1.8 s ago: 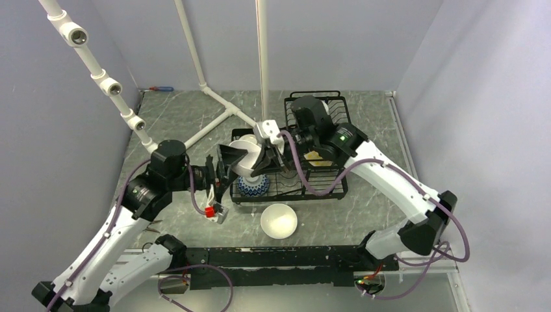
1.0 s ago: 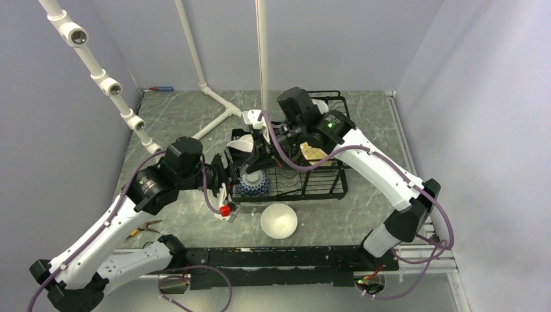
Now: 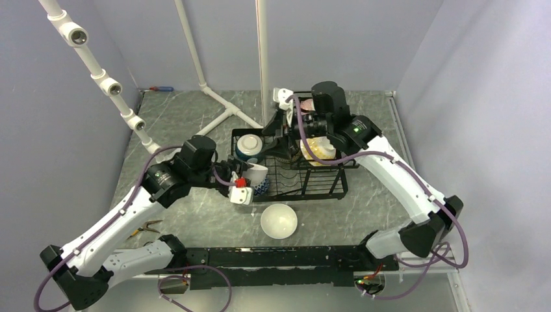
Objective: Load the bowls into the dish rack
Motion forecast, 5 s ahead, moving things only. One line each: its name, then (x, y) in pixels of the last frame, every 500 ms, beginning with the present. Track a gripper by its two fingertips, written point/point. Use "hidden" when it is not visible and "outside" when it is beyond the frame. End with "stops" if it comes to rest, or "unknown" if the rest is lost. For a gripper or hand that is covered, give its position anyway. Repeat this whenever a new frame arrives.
small white bowl: (254, 174) (263, 172) (272, 170) (280, 167) (287, 174) (289, 178) (288, 179) (286, 178) (283, 176) (288, 176) (299, 176)
robot's left gripper: (253, 168)/(249, 185) (261, 168)/(266, 180) (265, 159)/(272, 160) (280, 159)/(286, 158) (287, 168)/(295, 166) (288, 173)/(298, 172) (281, 174)/(297, 178) (267, 163)/(285, 174) (268, 170)/(274, 173) (269, 172)/(272, 174) (282, 176)/(285, 178)
robot's right gripper: (260, 153)/(262, 134) (271, 145)/(280, 118) (272, 145)/(282, 118) (275, 146)/(286, 118) stops

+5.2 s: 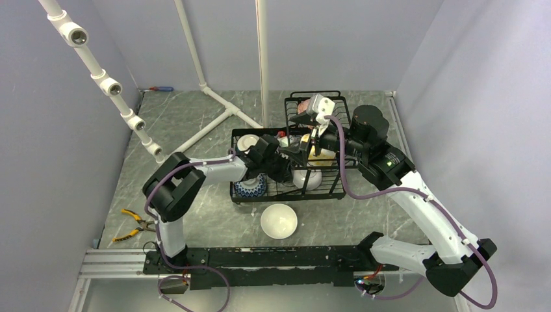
small white bowl: (307, 177) (319, 179) stops
larger off-white bowl: (279, 221) (279, 221) (279, 221) (279, 221) (279, 221) (280, 220) (286, 219) (269, 202) (253, 172) (255, 160) (259, 161)
robot's left gripper: (289, 177)/(292, 179) (301, 177)/(304, 179) (265, 158)/(283, 166) (255, 171)/(260, 198) (268, 220)/(252, 242) (276, 237)/(266, 247) (277, 235)/(276, 236) (266, 228)/(265, 229) (249, 196)/(249, 197) (252, 174)/(251, 176) (253, 175)/(252, 177)
robot's right gripper: (279, 148)/(290, 120) (279, 148)/(290, 120) (281, 148)/(292, 119) (281, 149)/(292, 121) (280, 150)/(292, 122) (281, 150)/(292, 122) (282, 150)/(293, 122) (286, 173)/(289, 138) (285, 180)/(282, 147) (270, 187)/(262, 157) (265, 177)/(257, 152)

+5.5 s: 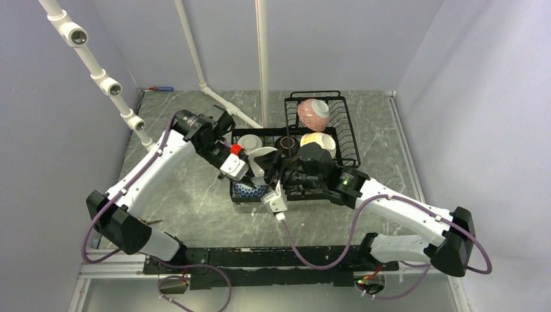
robot's left gripper: (258, 186)/(257, 187) (264, 177)/(248, 200) (250, 164)/(245, 194) (243, 148)/(248, 180) (251, 147)/(253, 180) (255, 154)/(255, 180) (254, 154)/(254, 179) (255, 155)/(255, 179) (253, 159)/(255, 181) (251, 155)/(256, 183) (251, 155)/(256, 178)
robot's right gripper: (262, 176)/(255, 161) (265, 179)/(257, 164) (263, 184)/(257, 166) (251, 177)/(252, 153) (252, 178)/(252, 154) (252, 179)/(251, 156) (253, 178)/(253, 155) stops

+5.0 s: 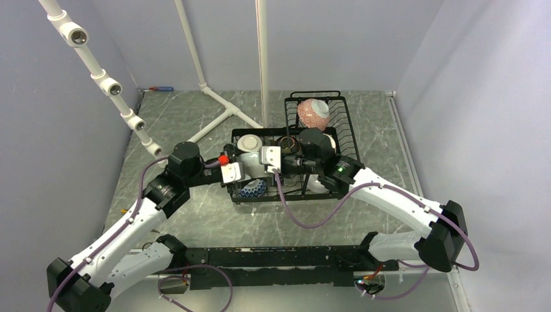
larger off-white bowl: (254, 165) (255, 165) (256, 166) (258, 166) (265, 166) (268, 164) (272, 162) (278, 166) (285, 171) (288, 175) (287, 177)
robot's left gripper: (252, 155)/(256, 178) (256, 158)/(259, 178) (255, 158)/(257, 180) (256, 158)/(259, 179) (259, 163)/(262, 182) (260, 165)/(266, 179) (268, 166)/(277, 171) (278, 166)/(286, 165) (285, 173)/(293, 172) (287, 177)/(296, 176) (282, 178)/(297, 179)
robot's right gripper: (257, 177)/(257, 154) (256, 178)/(256, 155) (256, 178)/(255, 156) (258, 178)/(258, 153) (263, 178)/(263, 150) (266, 163)/(275, 130) (268, 162)/(278, 128) (271, 162)/(282, 128) stops

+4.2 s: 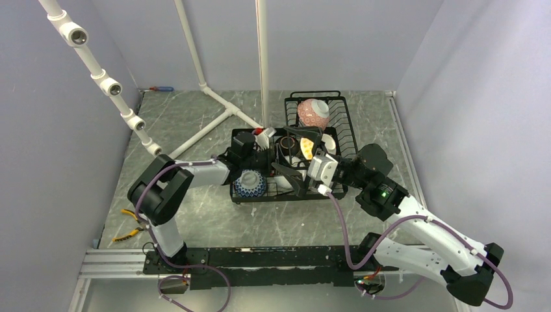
robot's left gripper: (287, 174)/(296, 173) (286, 177)/(299, 176) (279, 178)/(294, 181) (268, 168)/(286, 176) (253, 151)/(272, 159) (221, 132)/(239, 136) (204, 135)/(222, 138) (180, 143)/(203, 143) (176, 152)/(199, 153) (177, 141)/(200, 144) (178, 158)/(200, 159)
robot's right gripper: (272, 163)/(283, 128) (273, 163)/(284, 129) (273, 163)/(284, 129) (273, 163)/(284, 129) (268, 162)/(277, 127) (297, 120)/(317, 94) (375, 105)/(401, 111) (389, 151)/(410, 166) (376, 149)/(398, 159) (363, 149)/(385, 156) (365, 144)/(389, 149)

